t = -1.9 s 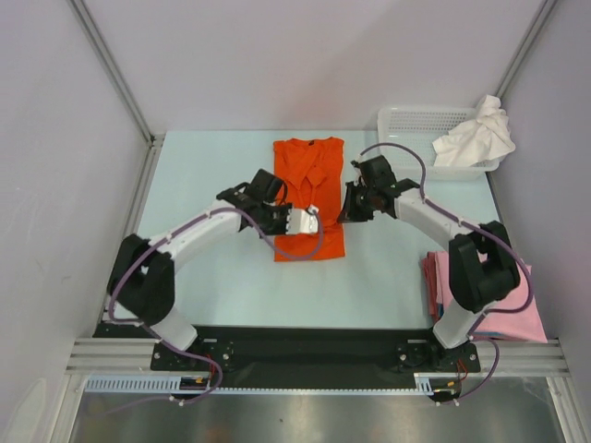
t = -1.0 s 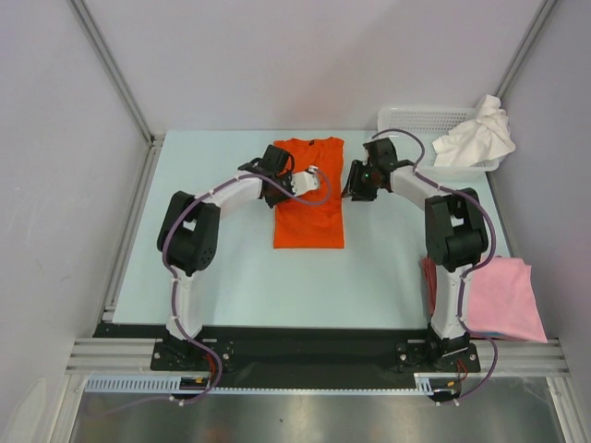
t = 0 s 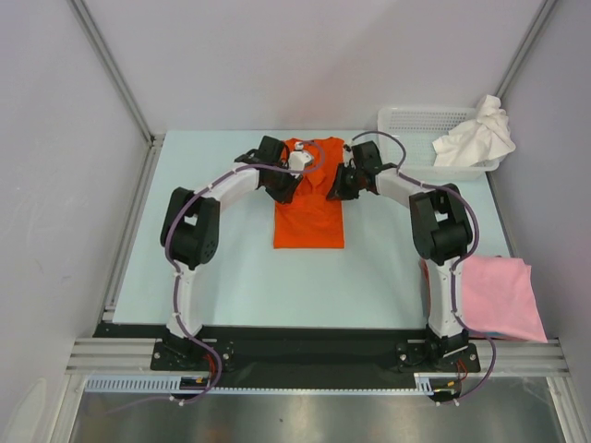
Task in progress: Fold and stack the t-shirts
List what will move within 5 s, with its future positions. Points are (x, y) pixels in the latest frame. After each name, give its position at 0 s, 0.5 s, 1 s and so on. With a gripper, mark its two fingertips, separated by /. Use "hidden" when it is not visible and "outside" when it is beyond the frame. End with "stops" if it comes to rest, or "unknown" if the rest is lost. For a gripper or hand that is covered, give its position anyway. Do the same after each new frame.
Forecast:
orange t-shirt: (309, 193) (308, 193) (308, 193) (308, 193) (309, 196) (311, 213) (312, 220) (311, 212) stops
robot's left gripper: (287, 198)/(291, 202) (275, 191)/(282, 196) (271, 201)/(279, 212) (280, 234)/(283, 250) (280, 240)/(280, 240) (268, 263)/(268, 263) (277, 218)/(277, 218) (283, 183)/(283, 183) (289, 183)/(289, 183) (278, 165)/(288, 179) (267, 186)/(281, 196)
robot's right gripper: (328, 198)/(328, 198) (335, 196)/(335, 196) (336, 206)/(351, 207) (335, 243)/(350, 244) (339, 245)/(339, 245) (342, 266)/(342, 266) (351, 226)/(351, 226) (348, 196)/(348, 196) (354, 198)/(354, 198) (353, 188)/(365, 191) (341, 205)/(361, 212)

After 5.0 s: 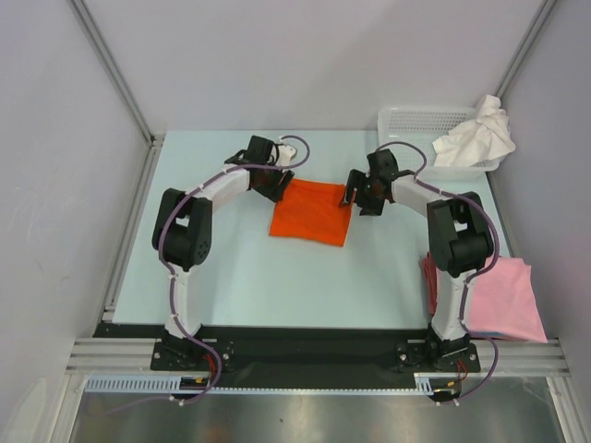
orange t-shirt: (311, 211) (311, 211) (335, 228) (368, 246) (389, 259) (412, 269) (444, 271) (452, 271) (461, 274) (480, 273) (480, 273)
robot's left gripper: (267, 188)/(281, 197) (262, 193)/(277, 201) (235, 193)/(251, 201) (230, 189)/(246, 198) (224, 177)/(240, 186) (222, 174)/(238, 182) (223, 173)/(239, 182) (223, 172)/(239, 180) stops
robot's right gripper: (340, 206)/(360, 213) (342, 208)/(342, 208) (368, 226)/(368, 226) (406, 246)/(406, 246) (418, 245)/(418, 245) (432, 245)/(432, 245) (466, 239)/(466, 239) (482, 241)/(482, 241) (509, 270)/(509, 270) (523, 264)/(523, 264) (516, 248)/(539, 229)

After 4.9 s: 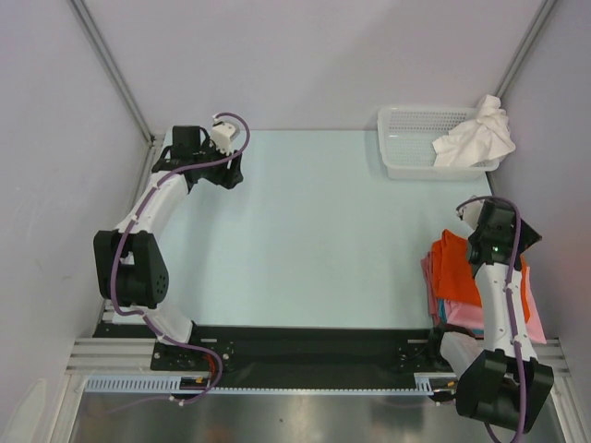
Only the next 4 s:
robot's left gripper: (226, 170)/(242, 178) (226, 170)/(242, 179) (227, 174)/(243, 182) (229, 176)/(245, 184) (228, 176)/(244, 184) (227, 175)/(243, 184) (226, 176)/(242, 185) (218, 186)/(236, 195) (191, 215)/(212, 222)
robot's right gripper: (517, 255)/(539, 237) (462, 191)/(488, 187) (449, 263)/(468, 276) (438, 282)/(452, 299) (444, 298)/(444, 298) (453, 288)/(453, 288) (428, 264)/(453, 289) (431, 196)/(456, 216) (426, 180)/(453, 196)

